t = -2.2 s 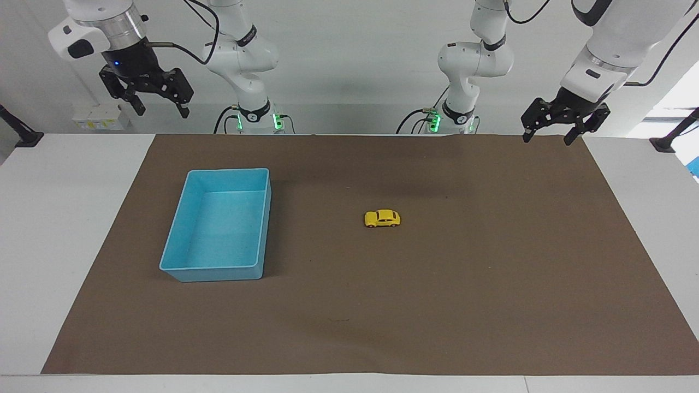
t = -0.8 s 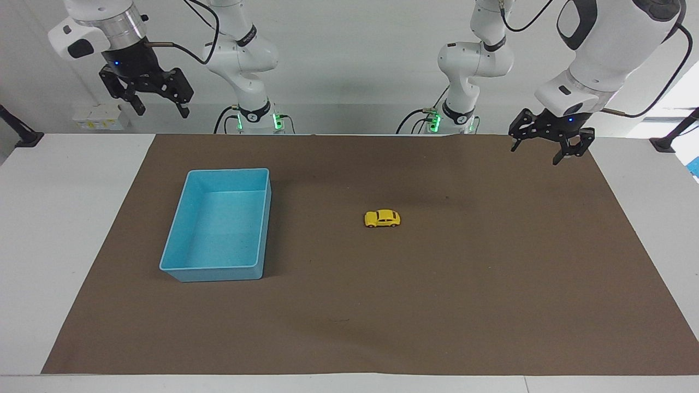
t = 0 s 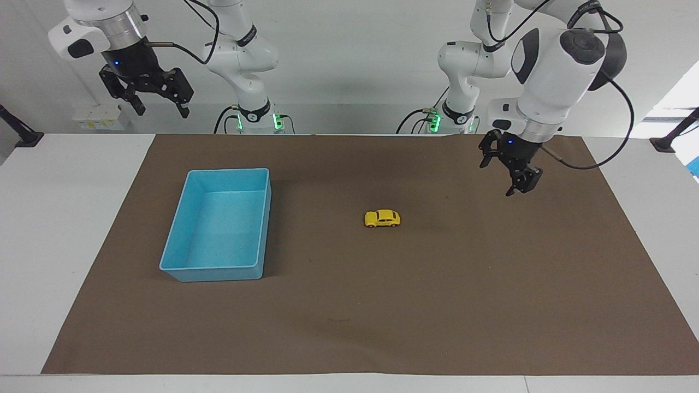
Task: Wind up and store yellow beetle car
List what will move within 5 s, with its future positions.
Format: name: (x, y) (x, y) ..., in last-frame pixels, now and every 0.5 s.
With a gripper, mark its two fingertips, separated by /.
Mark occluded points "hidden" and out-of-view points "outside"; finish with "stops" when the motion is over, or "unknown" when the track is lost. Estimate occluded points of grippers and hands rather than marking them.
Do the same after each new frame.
yellow toy beetle car: (382, 218) (382, 218) (382, 218) (382, 218) (382, 218) (383, 217) (392, 220) (406, 223) (423, 225) (444, 228) (450, 229)
robot's left gripper: (485, 168)/(510, 193) (439, 186)/(454, 212) (400, 204)/(407, 227) (378, 212)/(385, 234) (378, 209)/(384, 232) (380, 211)/(383, 221) (388, 213)/(390, 224) (406, 217)/(408, 228) (422, 219)/(424, 230) (444, 223)/(447, 234) (454, 224)/(456, 235)

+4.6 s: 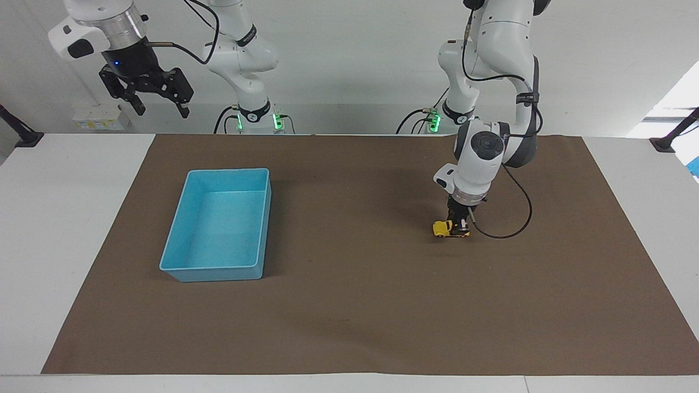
yellow toy beetle car: (451, 229) (450, 228) (397, 227) (316, 227) (288, 227) stops
robot's left gripper: (450, 223)/(453, 235) (453, 223)/(456, 237) (478, 210)/(497, 235) (511, 201)/(550, 214) (527, 178)/(567, 182) (538, 147)/(578, 150) (539, 142)/(578, 144) stops
robot's right gripper: (143, 112)/(185, 114) (143, 112)/(185, 114) (142, 112)/(183, 115) (140, 112)/(182, 115) (139, 111)/(180, 115) (143, 115)/(185, 101) (171, 130)/(192, 102) (220, 155)/(232, 127) (254, 185)/(261, 157) (266, 210)/(272, 184) (274, 230)/(279, 204)

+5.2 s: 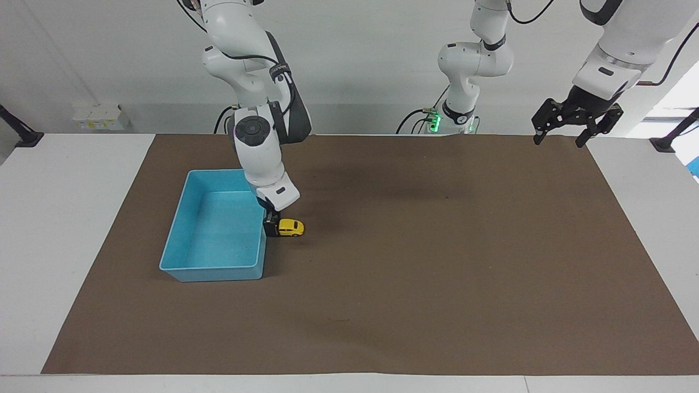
yellow toy beetle car: (286, 227) (286, 227) (286, 229) (293, 230) (306, 225) (265, 210) (230, 198) (223, 209) (224, 220) stops
robot's right gripper: (277, 235)/(282, 209) (287, 238)/(290, 217) (288, 234)/(289, 222) (300, 234)/(302, 223) (308, 228)/(311, 217) (267, 212)/(270, 199) (227, 202)/(229, 189) (225, 213)/(227, 201) (226, 223)/(227, 212) (227, 226)/(229, 215) (225, 228)/(228, 203)

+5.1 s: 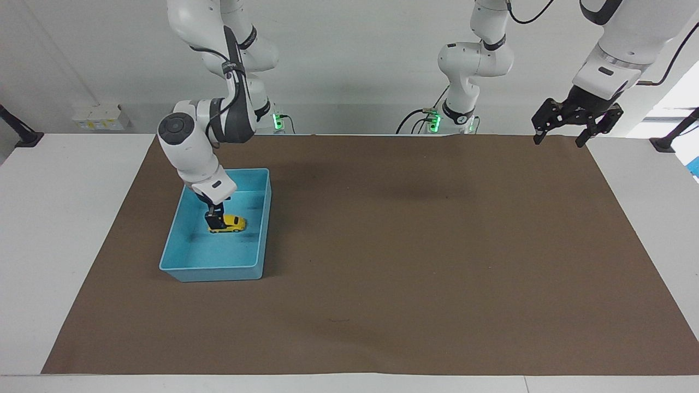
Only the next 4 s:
robot's right gripper: (223, 227)/(227, 200) (209, 218)/(220, 190) (183, 184)/(207, 158) (157, 162)/(194, 144) (150, 136)/(193, 131) (150, 133)/(190, 136) stops

